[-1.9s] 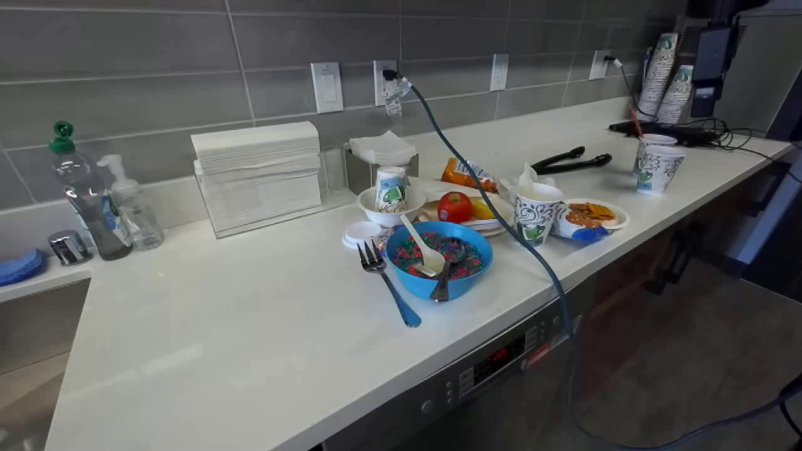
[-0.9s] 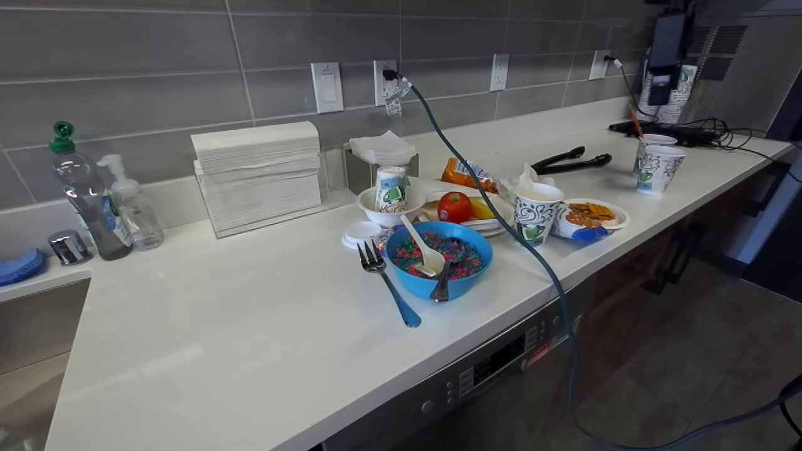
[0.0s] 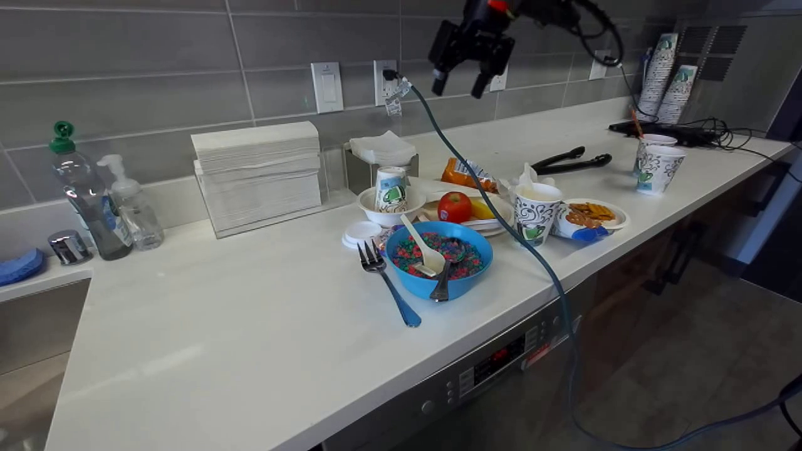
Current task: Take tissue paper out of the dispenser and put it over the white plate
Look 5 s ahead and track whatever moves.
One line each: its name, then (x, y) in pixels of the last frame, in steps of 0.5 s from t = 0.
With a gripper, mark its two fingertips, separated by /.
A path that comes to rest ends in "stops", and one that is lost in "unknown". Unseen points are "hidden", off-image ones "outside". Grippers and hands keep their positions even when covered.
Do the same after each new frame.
gripper: (472, 97)/(437, 95) (452, 119)/(412, 123) (438, 122)/(394, 125) (436, 121)/(393, 125) (420, 129)/(380, 131) (406, 131)/(368, 131) (404, 143)/(367, 142) (402, 146)/(368, 142) (401, 145)/(373, 142) (398, 148)/(378, 145) (387, 147)/(387, 147)

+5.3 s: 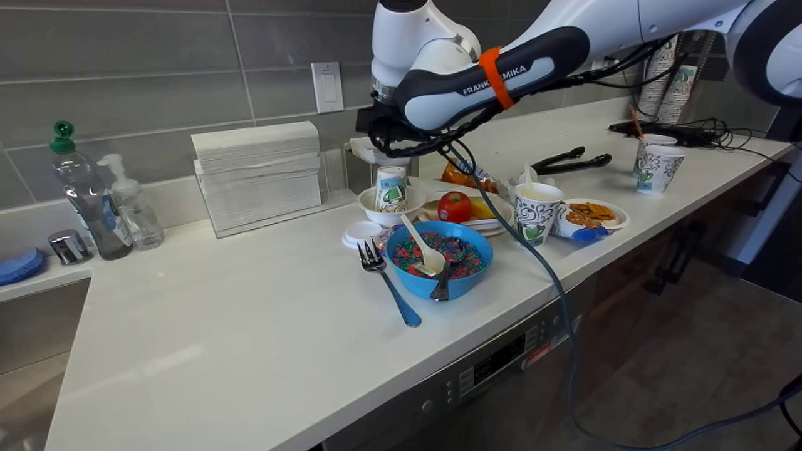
white tissue paper: (382, 149) (382, 149) (382, 149) (382, 149) (382, 149) (382, 149) (382, 149) (382, 149) (381, 144) (377, 127) (373, 115)
gripper: (387, 146)/(386, 146) (390, 145)/(390, 145) (401, 145)/(384, 142) (402, 151)/(386, 148) (398, 149)/(389, 148) (396, 146)/(387, 144) (395, 144)/(385, 142) (391, 142)/(390, 142) (386, 135)/(386, 135) (378, 114)/(377, 114) (376, 95)/(376, 95)

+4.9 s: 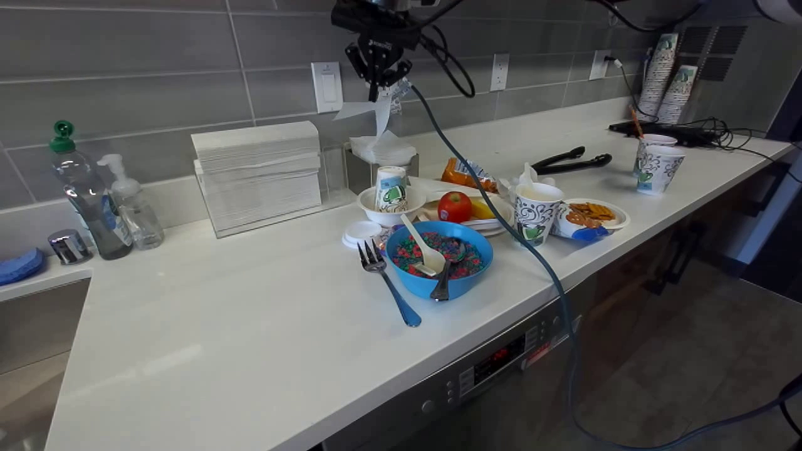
white tissue paper: (373, 114) (373, 119) (372, 123) (371, 126) (379, 103) (427, 89) (510, 102) (582, 152) (609, 179) (605, 185) (596, 201)
gripper: (374, 99)/(374, 99) (388, 97)/(388, 97) (391, 108)/(391, 108) (368, 107)/(368, 107) (382, 79)/(382, 79) (442, 60)/(442, 59) (525, 85)/(524, 85) (605, 149)/(604, 149) (616, 163)/(616, 163) (613, 166)/(612, 166) (595, 188)/(595, 188)

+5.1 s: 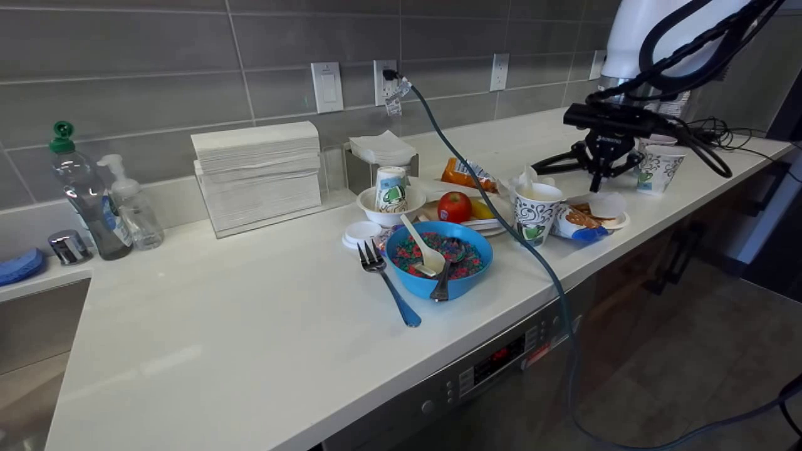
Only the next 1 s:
gripper: (595, 191)/(595, 191) (618, 192)/(606, 189) (614, 144)/(581, 130)

